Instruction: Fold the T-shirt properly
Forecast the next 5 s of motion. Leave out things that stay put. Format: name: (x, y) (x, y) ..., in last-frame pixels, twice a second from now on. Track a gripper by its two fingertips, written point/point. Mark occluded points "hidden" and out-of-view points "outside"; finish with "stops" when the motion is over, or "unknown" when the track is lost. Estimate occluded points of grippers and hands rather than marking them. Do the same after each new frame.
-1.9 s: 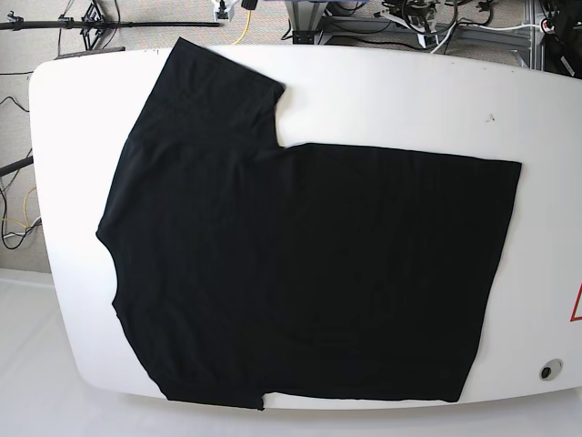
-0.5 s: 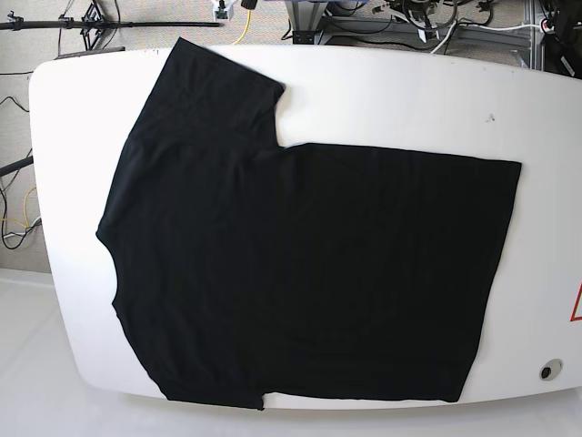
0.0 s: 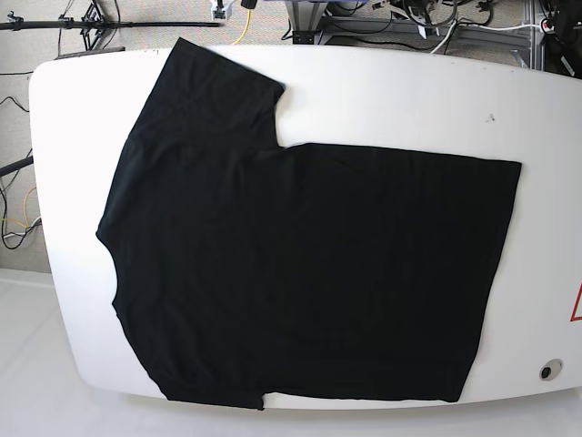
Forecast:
robot's left gripper: (416, 20)/(406, 22) (420, 19)/(411, 21) (425, 12)/(415, 14) (443, 2)/(434, 4) outside outside (451, 2)/(443, 1) (456, 22)/(448, 21) (460, 41)/(447, 38) (471, 68)/(456, 63) (487, 111)/(468, 105)
robot's right gripper: outside outside outside outside outside outside outside outside (161, 6)/(161, 6) (145, 37)/(132, 38) (128, 77)/(108, 78)

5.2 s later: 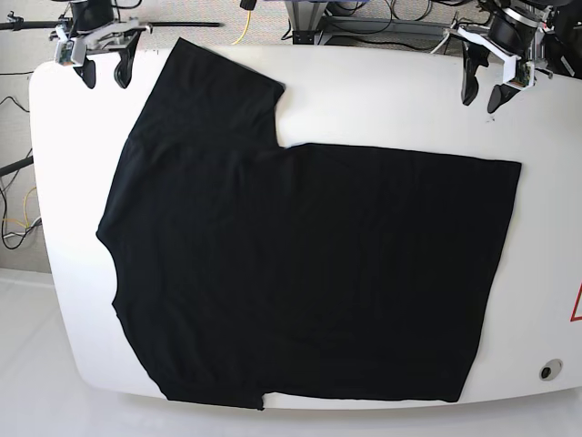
robot's left gripper: (492, 116)/(471, 110) (491, 138)/(470, 130) (496, 143)/(475, 136) (495, 144)/(473, 136) (495, 146)/(473, 138) (495, 147)/(474, 139) (496, 150)/(475, 143) (518, 152)/(493, 147) (526, 161)/(503, 157) (576, 145)/(553, 152) (580, 149)/(559, 158)
robot's right gripper: (125, 90)/(96, 89) (147, 112)/(117, 111) (174, 112)/(148, 109) (176, 114)/(152, 109) (183, 114)/(160, 110) (189, 121)/(166, 117) (191, 118)/(169, 113) (205, 115)/(188, 113) (200, 111)/(199, 111) stops

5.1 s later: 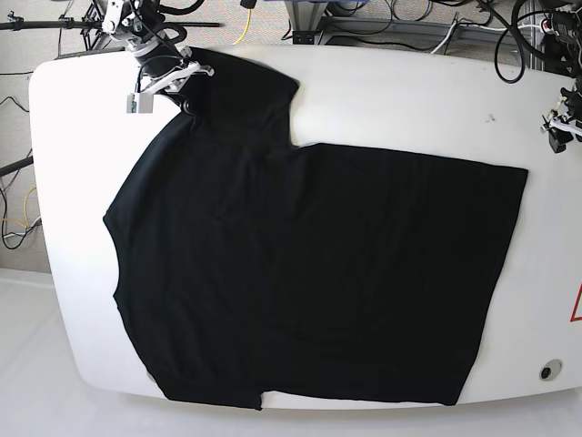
black T-shirt: (297, 250) (298, 250) (298, 250) (298, 250) (298, 250) (298, 250) (298, 249) (297, 247) (295, 237) (294, 223) (292, 209)
robot's left gripper: (580, 148)/(561, 156) (574, 152)/(556, 162) (557, 172)/(537, 179) (538, 183)/(517, 187) (524, 185)/(506, 191) (517, 183)/(507, 186) (511, 185)/(511, 185) (511, 184)/(510, 184) (515, 163)/(514, 163) (533, 134)/(532, 134) (533, 117)/(532, 117)
robot's right gripper: (199, 112)/(197, 111) (200, 112)/(198, 112) (201, 112)/(199, 112) (201, 112)/(200, 112) (202, 112)/(200, 112) (203, 113)/(201, 113) (203, 113)/(202, 113) (200, 111)/(198, 111) (179, 98)/(177, 98) (156, 81)/(154, 81) (151, 76)/(149, 76)

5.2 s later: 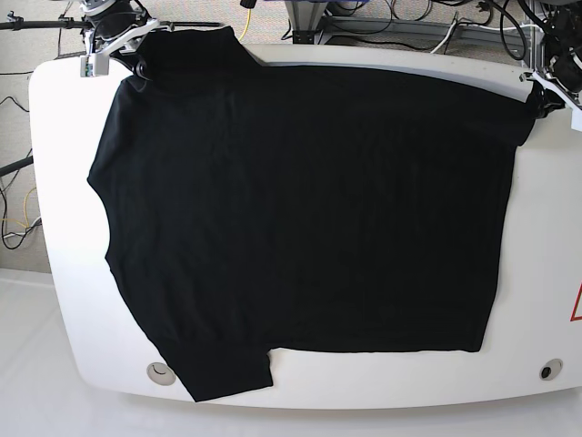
black T-shirt: (292, 204) (293, 195) (295, 196) (297, 216) (298, 230) (299, 239) (298, 242) (299, 244) stops
robot's left gripper: (534, 123)/(533, 123) (547, 106)/(547, 106) (547, 113)/(547, 113) (555, 152)/(555, 152) (563, 167)/(562, 167) (561, 185)/(560, 185) (546, 195)/(545, 195) (547, 210)/(547, 210) (550, 216)/(550, 216) (552, 217)/(541, 216) (565, 224)/(547, 226)
robot's right gripper: (151, 78)/(149, 79) (140, 76)/(138, 76) (138, 81)/(136, 81) (135, 125)/(133, 125) (134, 151)/(132, 151) (133, 179)/(131, 179) (130, 191)/(128, 191) (135, 209)/(134, 209) (139, 217)/(138, 217) (144, 216)/(135, 216) (148, 216)/(128, 217)

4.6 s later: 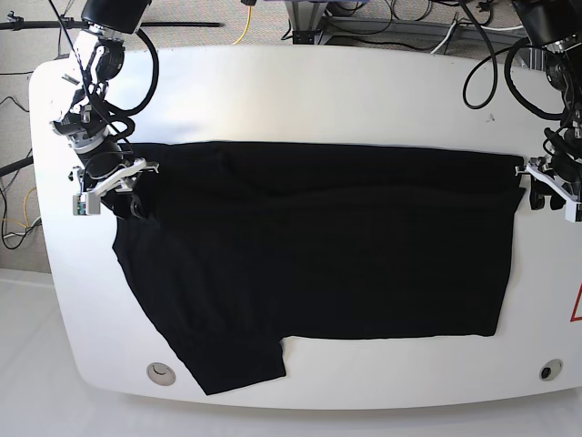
robot's left gripper: (553, 215)/(537, 215) (563, 223)/(545, 225) (557, 223)/(540, 226) (536, 216)/(518, 216) (529, 208)/(511, 208) (534, 199)/(517, 201) (531, 197)/(513, 198) (528, 193)/(511, 193) (527, 187)/(516, 186) (512, 175)/(500, 175) (505, 177)/(497, 178)
robot's right gripper: (147, 216)/(131, 217) (148, 216)/(128, 216) (151, 214)/(131, 214) (121, 205)/(101, 203) (127, 199)/(107, 197) (128, 193)/(109, 190) (113, 185)/(96, 180) (118, 175)/(102, 170) (125, 177)/(109, 170) stops

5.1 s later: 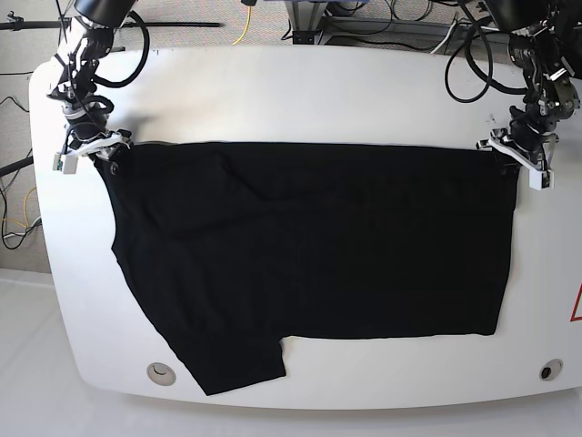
black T-shirt: (299, 247) (297, 245) (297, 245) (297, 245) (297, 245) (297, 245) (300, 244) (300, 244) (300, 239) (305, 204) (302, 182)
robot's left gripper: (506, 180)/(498, 181) (507, 176)/(506, 176) (521, 181)/(505, 182) (538, 182)/(517, 185) (538, 174)/(511, 178) (524, 178)/(513, 180) (519, 178)/(517, 179) (517, 178)/(516, 178) (518, 166)/(517, 167) (527, 133)/(525, 133) (524, 115)/(522, 114)
robot's right gripper: (127, 176)/(112, 170) (122, 172)/(120, 171) (121, 172)/(120, 171) (122, 171)/(120, 171) (123, 170)/(121, 169) (123, 169)/(121, 168) (124, 168)/(123, 167) (124, 167)/(123, 167) (125, 157)/(124, 157) (127, 123)/(125, 123) (125, 103)/(122, 103)

